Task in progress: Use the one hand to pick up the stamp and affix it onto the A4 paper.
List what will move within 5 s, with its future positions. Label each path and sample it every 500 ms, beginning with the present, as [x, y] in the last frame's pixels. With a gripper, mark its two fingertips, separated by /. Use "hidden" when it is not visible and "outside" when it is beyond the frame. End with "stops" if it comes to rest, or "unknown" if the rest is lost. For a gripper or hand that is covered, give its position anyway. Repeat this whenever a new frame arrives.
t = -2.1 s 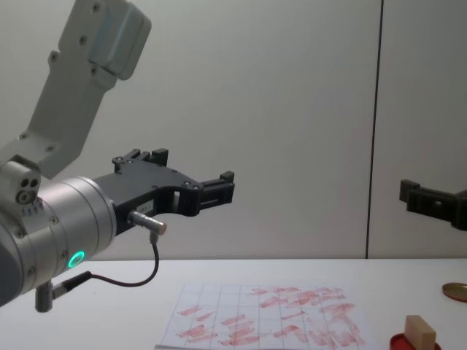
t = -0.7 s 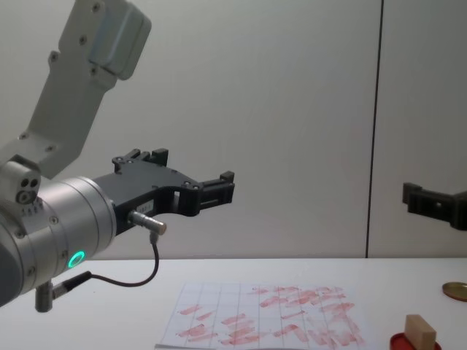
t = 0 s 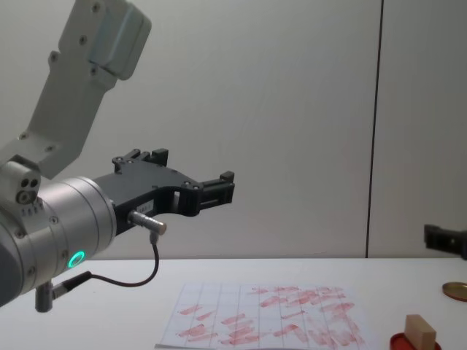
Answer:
wooden block stamp: [420, 333] [420, 333] [420, 333] [420, 333] [420, 333] [421, 333] [422, 335] [423, 336] [422, 329] [408, 303] [383, 270]
robot's right gripper: [425, 235]/outside [421, 263]/outside [413, 288]/outside [400, 310]/[457, 306] [393, 319]/[443, 316] [404, 322]/[428, 320] [410, 325]/[423, 324] [412, 330]/[425, 329] [413, 330]/[426, 329] [400, 273]/[413, 272] [375, 217]/[388, 216]

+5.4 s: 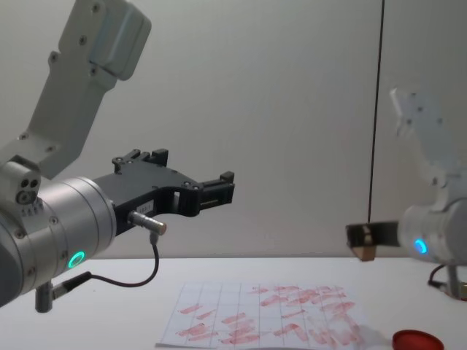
wooden block stamp: [363, 243] [339, 276] [327, 295] [320, 306] [318, 314] [316, 322] [321, 322] [325, 323] [330, 324] [333, 324] [329, 316]
gridded A4 paper with red marks: [265, 318] [265, 318] [265, 318] [265, 318] [265, 319] [264, 319] [269, 319] [274, 319] [279, 319] [283, 318] [279, 312]
robot's right gripper: [351, 231]/[364, 229] [329, 264]/[341, 261] [317, 285]/[328, 282] [310, 297]/[322, 294] [307, 307]/[318, 303] [306, 314]/[317, 311] [308, 319]/[320, 316] [317, 319]/[329, 316] [322, 318]/[333, 316] [325, 320]/[337, 318] [320, 308]/[331, 306]

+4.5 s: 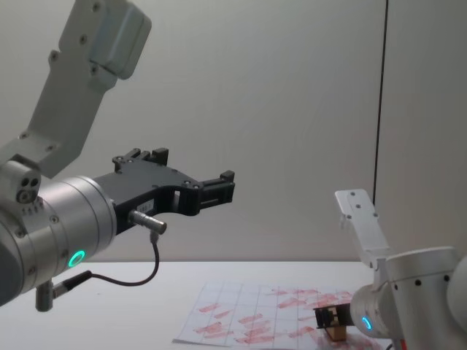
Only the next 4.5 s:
wooden block stamp: [333, 324] [329, 316] [308, 245] [326, 205] [368, 239] [409, 274] [427, 303] [428, 329] [429, 334] [429, 334]
round red ink pad: [424, 347] [418, 341] [414, 341] [419, 343] stops
robot's right gripper: [325, 320]/[337, 318] [320, 308]/[331, 306] [298, 235]/[310, 233] [318, 195]/[330, 194] [372, 209]/[385, 208] [408, 257]/[421, 255] [416, 305]/[430, 302] [407, 319]/[429, 314] [390, 297]/[439, 288] [397, 244]/[456, 235]

